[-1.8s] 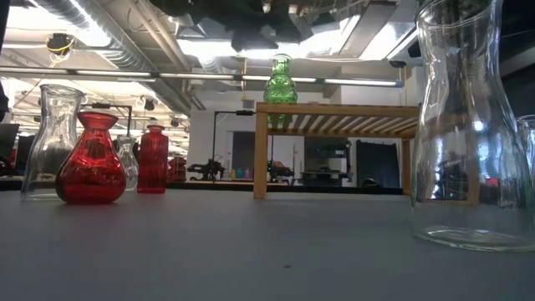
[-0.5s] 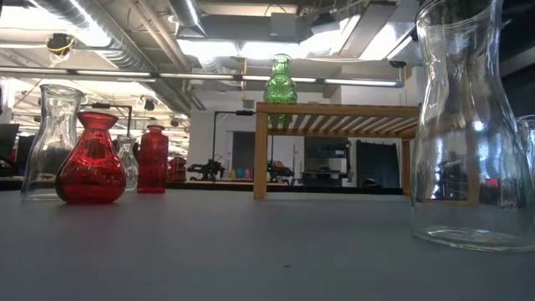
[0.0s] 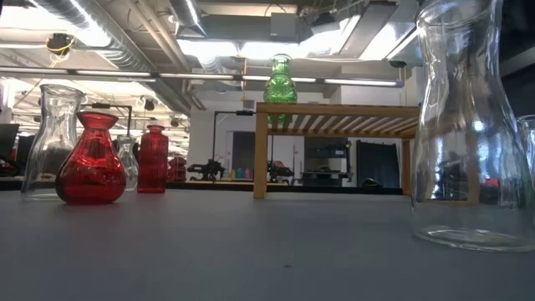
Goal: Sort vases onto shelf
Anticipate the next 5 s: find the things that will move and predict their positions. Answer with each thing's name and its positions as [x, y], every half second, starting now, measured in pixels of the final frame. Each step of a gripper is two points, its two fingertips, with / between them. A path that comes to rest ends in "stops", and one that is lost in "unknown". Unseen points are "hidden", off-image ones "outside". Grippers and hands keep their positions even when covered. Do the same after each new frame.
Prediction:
squat green ribbed vase: hidden hidden hidden hidden hidden [476, 135] [386, 139] [366, 167] [368, 173] [373, 178] [373, 178]
robot's left gripper: outside outside outside outside outside [329, 23]/outside [287, 78]/[289, 39] [282, 68]/[280, 17] [283, 70]/[282, 22] [290, 68]/[295, 24] [305, 69]/[326, 37]
robot's right gripper: outside outside outside outside outside [490, 91]/[478, 94] [380, 106]/[375, 107] [375, 144]/[369, 145] [371, 151]/[362, 152] [369, 108]/[356, 114] [442, 55]/[422, 67]

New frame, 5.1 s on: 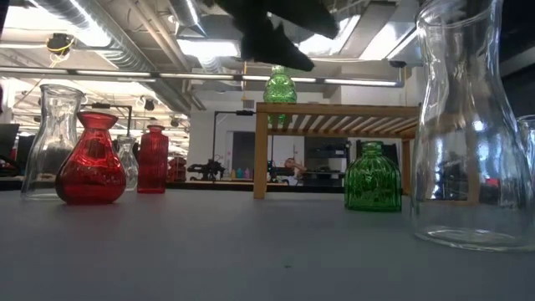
squat green ribbed vase: [373, 178] [373, 178] [373, 178] [372, 178] [370, 177] [371, 172] [374, 115] [348, 36] [316, 56] [284, 77] [280, 86]
robot's left gripper: [314, 70]/[337, 39] [352, 100]/[386, 81] [363, 138]/[391, 127] [366, 152]/[386, 146] [370, 152]/[380, 149] [372, 145]/[381, 142] [372, 88]/[382, 81] [344, 12]/[352, 1] [294, 11]/[301, 5] [285, 60]/[292, 56] [282, 70]/[289, 67]
robot's right gripper: [452, 56]/[431, 70] [440, 66]/[421, 76] [438, 83]/[421, 90] stops

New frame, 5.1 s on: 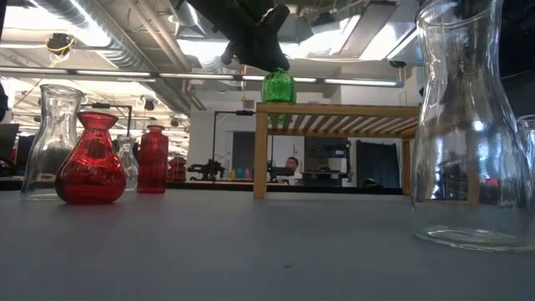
robot's left gripper: [281, 72]/[288, 69] [279, 72]/[289, 68] [276, 33]/[285, 23] outside outside [230, 19]/outside [154, 65]/[171, 33] [121, 84]/[140, 68] [102, 106]/[120, 104] [107, 107]/[126, 106] [94, 119]/[111, 121]

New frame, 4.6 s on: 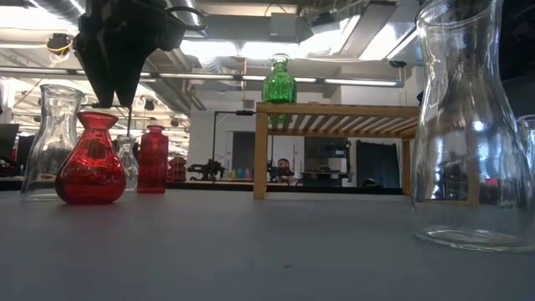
red bulb-shaped vase: [92, 161] [92, 161] [92, 161] [108, 155] [183, 126] [272, 104] [299, 131] [326, 157] [332, 164] [337, 165] [337, 165]
robot's left gripper: [108, 107]/[127, 107] [87, 123]/[103, 127] [94, 126]/[106, 126] [103, 126]/[110, 127] [182, 99]/[193, 87] [253, 70]/[264, 49] [296, 91]/[311, 77] [307, 127]/[325, 118] [310, 123]/[333, 112] [275, 76]/[288, 63] [230, 115]/[242, 117]
robot's right gripper: [433, 92]/[419, 99] [433, 92]/[419, 99] [431, 92]/[417, 98] [431, 92]/[417, 98] [430, 90]/[416, 97] [429, 90]/[416, 96] [429, 90]/[416, 96] [429, 90]/[416, 97] [429, 90]/[416, 97] [426, 85]/[414, 92] [414, 33]/[401, 51]

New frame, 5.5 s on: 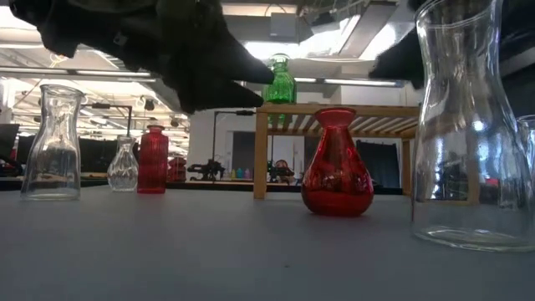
red bulb-shaped vase: [337, 165] [337, 165] [337, 165] [337, 165] [336, 163] [336, 137] [346, 81] [343, 60] [327, 69] [314, 88] [304, 101]
robot's right gripper: [376, 60]/[369, 75] [362, 81]/[348, 106] [349, 83]/[334, 108] [332, 101]/[317, 121] [328, 127]/[316, 137] [322, 115]/[317, 119] [343, 46]/[339, 53] [334, 12]/[334, 18] [324, 42]/[326, 46] [312, 75]/[315, 78] [301, 88]/[305, 90]

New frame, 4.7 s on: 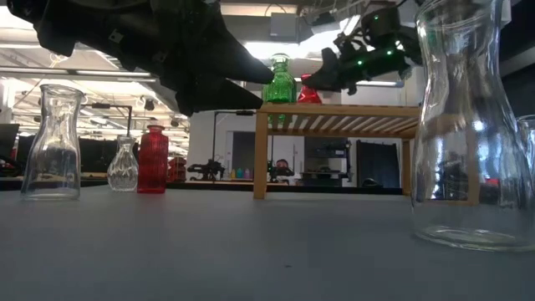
robot's left gripper: [263, 104]/[273, 81] [263, 104]/[273, 81] [263, 104]/[273, 81] [263, 104]/[273, 81] [263, 104]/[273, 81] [265, 101]/[275, 76] [291, 33]/[304, 2] outside outside outside outside
robot's right gripper: [305, 81]/[308, 84] [301, 89]/[304, 92] [303, 90]/[307, 92] [303, 91]/[310, 94] [309, 74]/[318, 79] [348, 40]/[352, 47] [379, 2]/[367, 20] [392, 6]/[372, 26] [385, 29]/[367, 44] [377, 12]/[361, 26] [377, 12]/[361, 26]

